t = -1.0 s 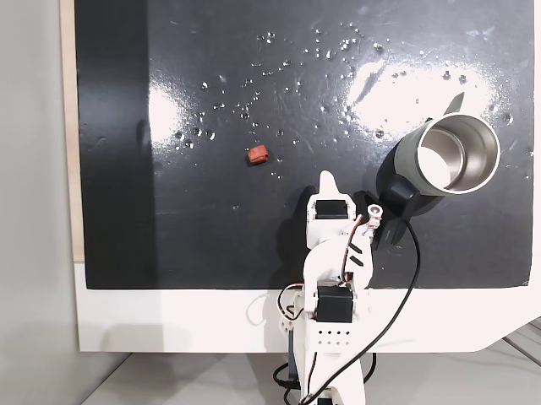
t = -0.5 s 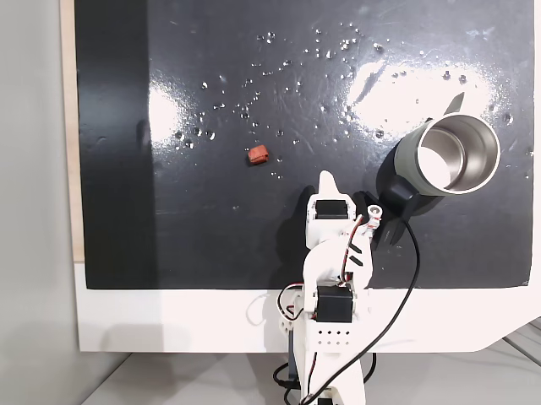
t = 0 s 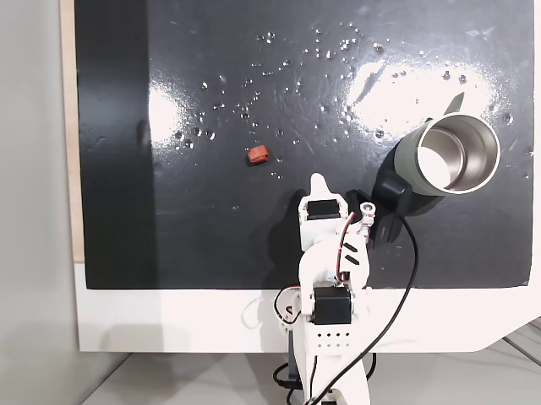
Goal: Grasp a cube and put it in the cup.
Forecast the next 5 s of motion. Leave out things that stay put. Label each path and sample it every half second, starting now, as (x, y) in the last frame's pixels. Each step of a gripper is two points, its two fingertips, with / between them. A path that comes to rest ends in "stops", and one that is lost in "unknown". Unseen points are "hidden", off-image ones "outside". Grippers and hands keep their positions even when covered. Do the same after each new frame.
gripper: (321, 176)/(321, 176) (301, 147)/(301, 147) (279, 143)/(279, 143) (251, 155)/(251, 155) (250, 163)/(250, 163) (259, 160)/(253, 132) (263, 164)/(258, 137) (265, 167)/(261, 144) (266, 168)/(264, 161) (265, 167)/(264, 160) (254, 144)/(252, 136)

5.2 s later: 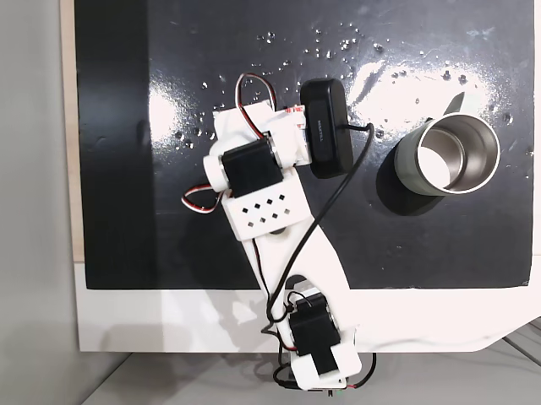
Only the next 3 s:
small red cube: hidden hidden (369, 103) (458, 126) (464, 147) (441, 160) (422, 171)
gripper: (252, 137)/(251, 129) (276, 130)/(276, 121) (379, 112)/(383, 103) (471, 137)/(476, 129) (472, 157)/(477, 149) (469, 162)/(488, 123) (449, 175)/(467, 135)

